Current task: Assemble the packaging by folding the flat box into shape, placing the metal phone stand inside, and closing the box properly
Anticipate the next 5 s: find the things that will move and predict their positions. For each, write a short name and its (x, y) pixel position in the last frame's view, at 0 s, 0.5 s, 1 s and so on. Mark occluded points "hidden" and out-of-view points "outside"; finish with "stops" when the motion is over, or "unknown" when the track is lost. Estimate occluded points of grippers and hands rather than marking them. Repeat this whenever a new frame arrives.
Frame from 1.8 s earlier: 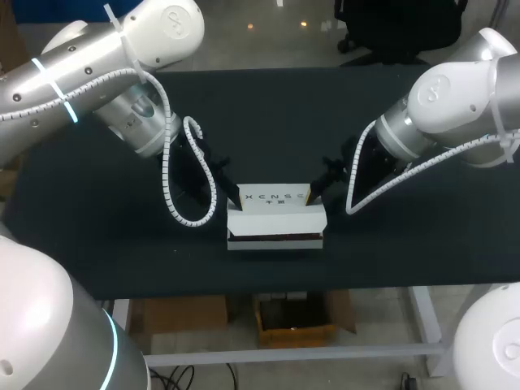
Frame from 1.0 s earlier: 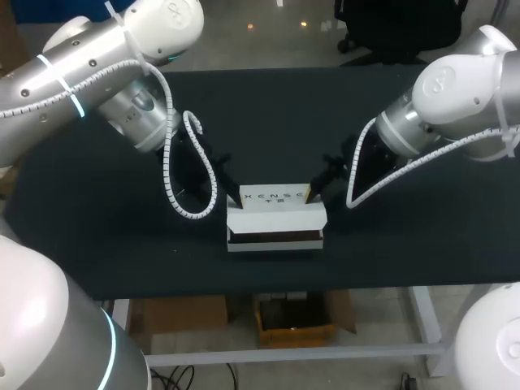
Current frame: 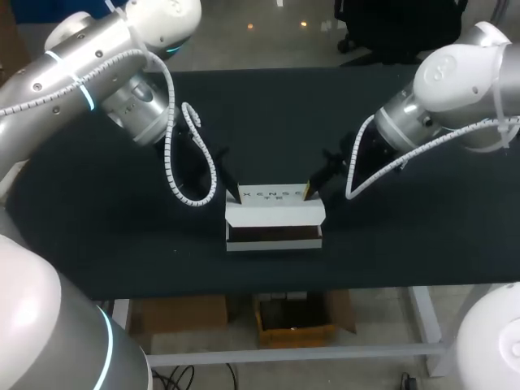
robot's left gripper: (230, 202) (229, 198) (229, 197) (229, 196) (229, 193) (229, 191) (229, 191) (229, 192) (229, 189) (228, 182) (229, 179)
robot's right gripper: (318, 202) (317, 202) (316, 198) (316, 196) (317, 192) (316, 189) (316, 189) (317, 190) (319, 190) (317, 187) (314, 185)

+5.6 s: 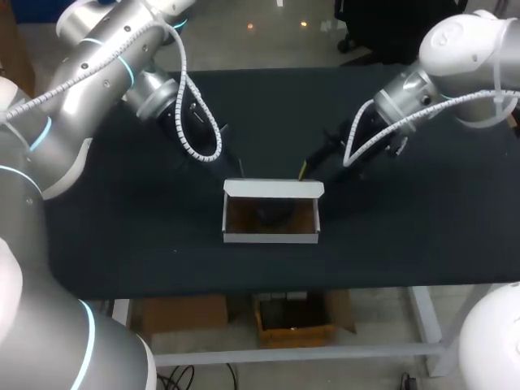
robot's left gripper: (232, 178) (234, 186) (231, 191) (230, 192) (231, 196) (231, 198) (227, 195) (228, 185) (236, 181) (242, 179) (243, 178)
robot's right gripper: (313, 185) (314, 187) (316, 190) (317, 195) (315, 198) (314, 198) (315, 200) stops

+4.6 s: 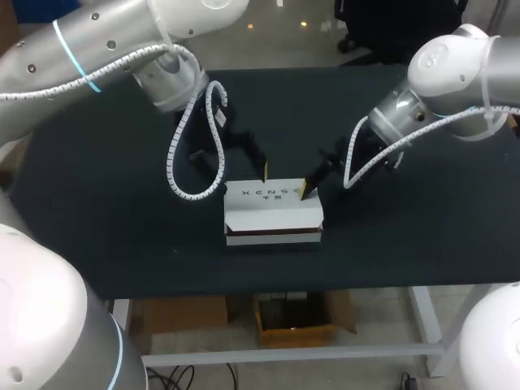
robot's left gripper: (242, 179) (247, 178) (257, 189) (259, 198) (252, 204) (254, 208) (250, 206) (248, 206) (248, 203) (250, 201) (249, 205)

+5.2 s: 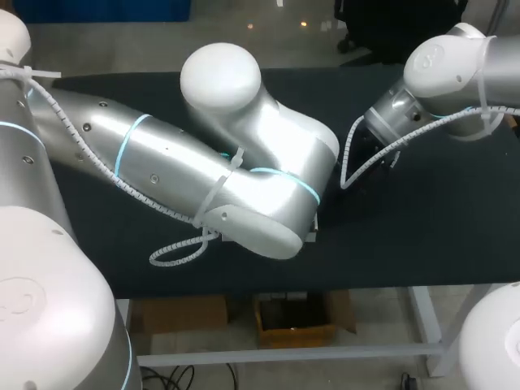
robot's left gripper: (248, 204) (248, 205) (248, 211) (248, 214) (248, 217) (248, 218) (248, 218) (248, 218) (246, 219) (241, 219) (234, 211)
robot's right gripper: (312, 203) (312, 204) (313, 204) (315, 204) (321, 205) (315, 210) (314, 213) (313, 213) stops

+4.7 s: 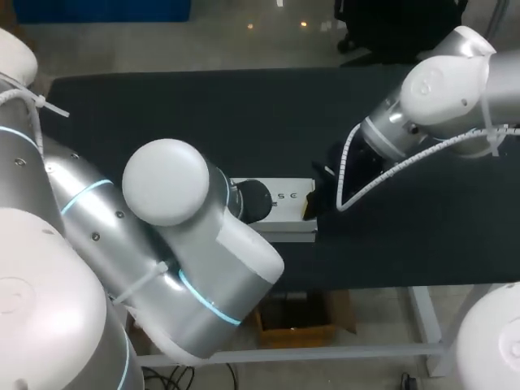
robot's left gripper: (239, 215) (231, 211) (230, 213) (230, 216) (230, 218) (232, 219) (233, 217) (239, 226) (252, 238) (258, 241) (275, 250)
robot's right gripper: (310, 215) (310, 215) (312, 218) (312, 222) (312, 222) (314, 220) (314, 219) (332, 204) (373, 189) (391, 187) (402, 187)

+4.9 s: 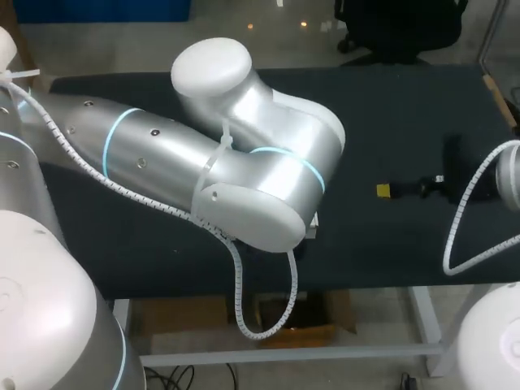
white cardboard box: (268, 208) (268, 208) (268, 208) (268, 208) (267, 207) (266, 196) (265, 179) (263, 161) (260, 144) (258, 128) (256, 115)
robot's left gripper: (273, 248) (279, 250) (281, 251) (274, 245) (271, 235) (270, 223) (267, 202) (264, 182) (261, 161) (261, 143) (257, 127)
robot's right gripper: (397, 189) (427, 172) (438, 163) (438, 162) (437, 159) (435, 148) stops

